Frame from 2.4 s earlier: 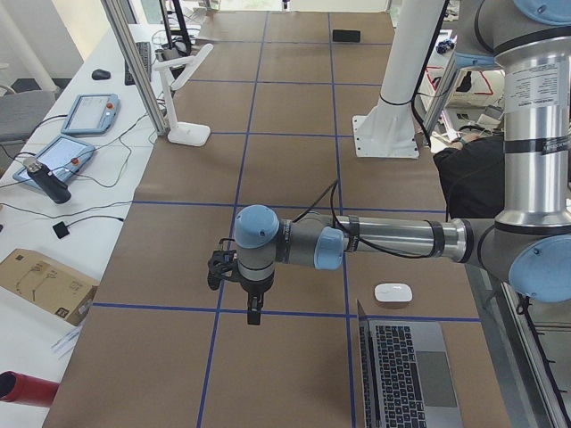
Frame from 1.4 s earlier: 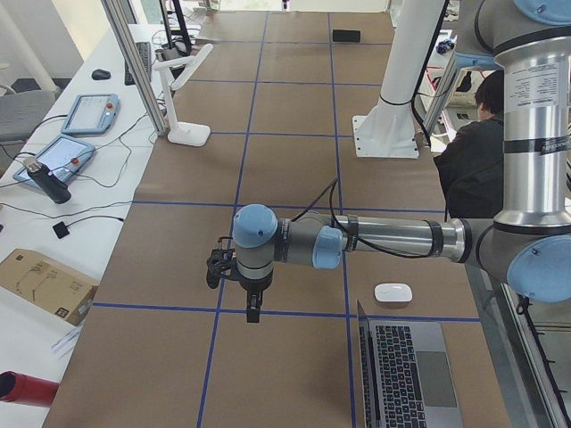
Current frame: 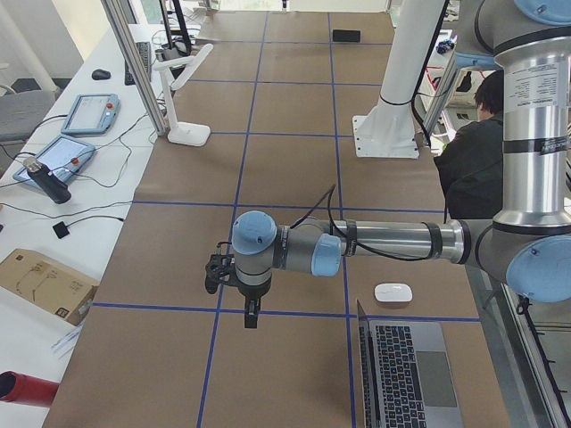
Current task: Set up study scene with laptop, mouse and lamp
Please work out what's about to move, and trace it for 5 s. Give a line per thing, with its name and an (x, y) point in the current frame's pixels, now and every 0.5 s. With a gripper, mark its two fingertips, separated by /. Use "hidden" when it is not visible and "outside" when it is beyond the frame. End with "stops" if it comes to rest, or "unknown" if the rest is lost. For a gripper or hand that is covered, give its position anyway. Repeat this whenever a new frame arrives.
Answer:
grey laptop: (404, 378) (404, 378) (404, 378) (404, 378) (404, 378) (404, 378) (404, 378) (387, 372) (371, 366) (350, 344) (320, 286)
robot's left gripper: (266, 333)/(265, 300) (302, 348)/(282, 318) (339, 340)/(306, 321) (358, 342)/(322, 331) (370, 356)/(334, 347) (378, 363)/(341, 356) (378, 365)/(350, 361) (365, 362)/(363, 362) (353, 342)/(351, 342) (309, 310)/(308, 310) (260, 239)/(258, 239)

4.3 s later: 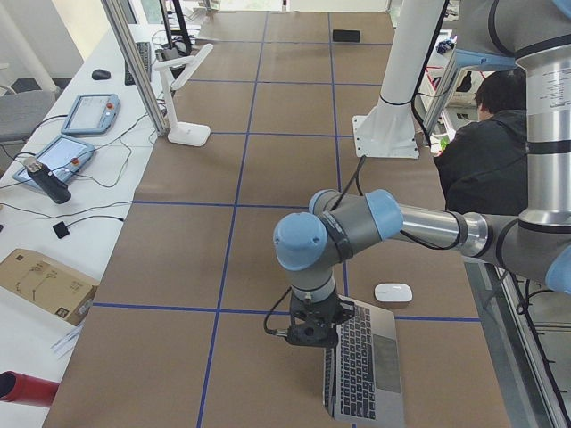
grey laptop: (360, 362) (329, 304) (299, 246) (269, 188) (267, 168) (267, 156) (268, 149) (261, 151) (254, 153) (248, 155) (245, 156)
robot's left gripper: (323, 322)/(321, 322) (273, 263)/(272, 263) (245, 186)/(244, 186) (247, 140)/(246, 140) (245, 119)/(244, 119) (245, 112)/(244, 112) (246, 109)/(245, 109) (236, 114)/(235, 114) (228, 120)/(227, 120) (222, 126)/(221, 126) (218, 129)/(217, 129)

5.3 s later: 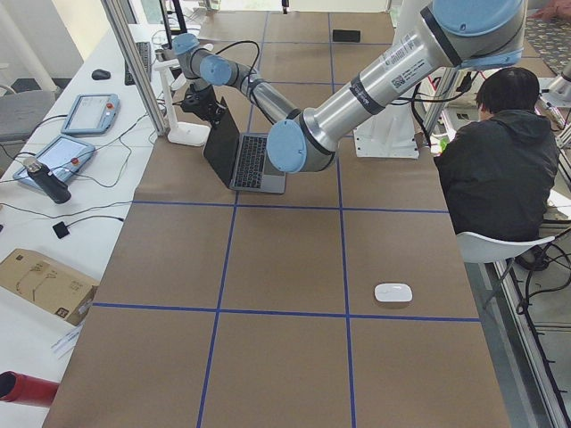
robot's left gripper: (217, 130)/(215, 130) (223, 132)/(204, 130) (217, 130)/(194, 126) (227, 143)/(206, 133) (237, 165)/(221, 150) (250, 183)/(240, 164) (256, 186)/(250, 166) (257, 182)/(252, 162) stops
robot's right gripper: (287, 15)/(289, 9) (286, 16)/(288, 10) (284, 15)/(286, 10) (287, 16)/(288, 10) (305, 20)/(303, 15) (317, 24)/(311, 22) (325, 32)/(319, 32) (333, 34)/(327, 35) (337, 34)/(331, 36) stops

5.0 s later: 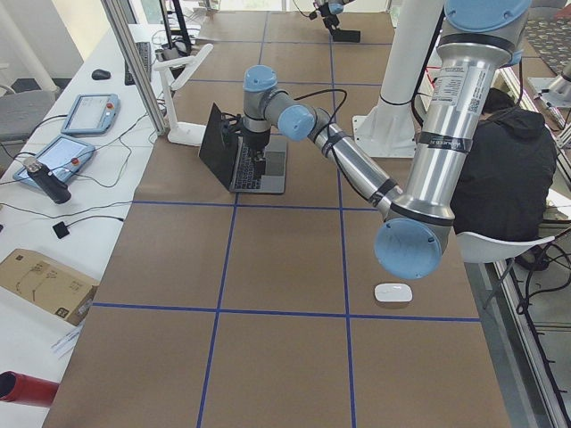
black mouse pad: (346, 36) (349, 36) (348, 37) (338, 37) (325, 39) (310, 44) (305, 49) (302, 57) (300, 65) (299, 74) (292, 89)
robot's left gripper: (257, 178)/(252, 158) (257, 176)/(252, 156) (257, 176)/(253, 156) (258, 177)/(253, 156) (258, 177)/(253, 157) (258, 180)/(253, 160) (257, 185)/(252, 165) (256, 189)/(251, 169) stops
robot's right gripper: (341, 35)/(335, 36) (341, 37)/(339, 38) (339, 38)/(338, 38) (330, 35)/(330, 35) (318, 34)/(318, 34) (303, 38)/(303, 38) (298, 40)/(298, 40) (302, 50)/(302, 50) (298, 61)/(298, 61) (292, 67)/(292, 67) (278, 83)/(278, 82)

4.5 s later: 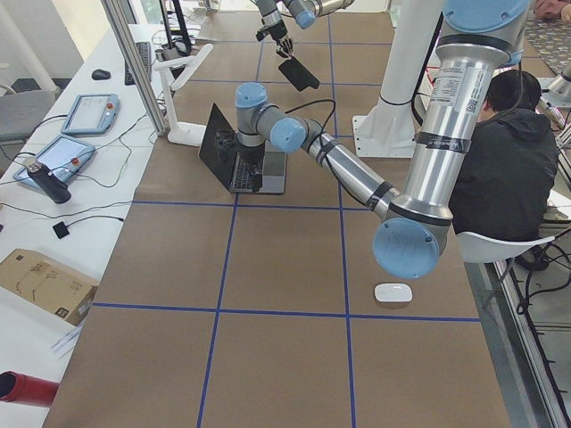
black mouse pad: (299, 74) (292, 89) (285, 102) (283, 109) (281, 114) (279, 116) (277, 117) stops
robot's left gripper: (255, 190)/(250, 171) (254, 190)/(249, 170) (253, 194)/(248, 174) (250, 199)/(245, 179) (249, 200)/(244, 180) (249, 200)/(244, 181) (249, 200)/(244, 181) (249, 201)/(244, 182) (251, 206)/(247, 186) (272, 234)/(268, 212) (307, 261)/(300, 235)
robot's right gripper: (292, 67)/(292, 67) (279, 82)/(279, 82) (271, 100)/(271, 100) (270, 107)/(270, 107) (266, 110)/(266, 110) (264, 113)/(264, 112) (259, 114)/(260, 113) (246, 113)/(250, 108) (235, 100)/(240, 95) (239, 80)/(244, 75) (251, 63)/(255, 57)

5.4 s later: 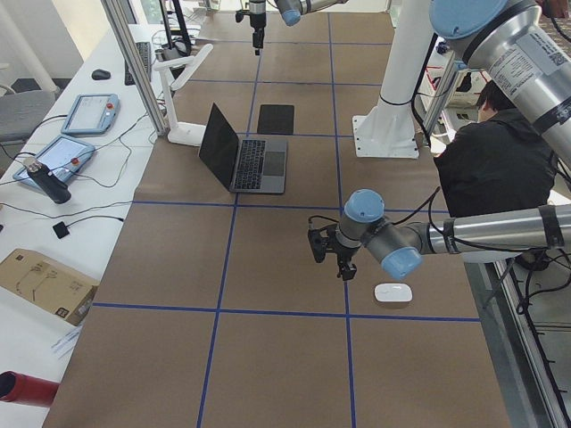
robot's left gripper: (338, 275)/(330, 248) (371, 290)/(360, 263) (387, 289)/(378, 263) (390, 295)/(384, 270) (393, 301)/(389, 276) (393, 306)/(389, 280) (392, 303)/(389, 277) (395, 303)/(393, 278) (396, 304)/(394, 279) (396, 306)/(394, 281) (396, 303)/(395, 286)

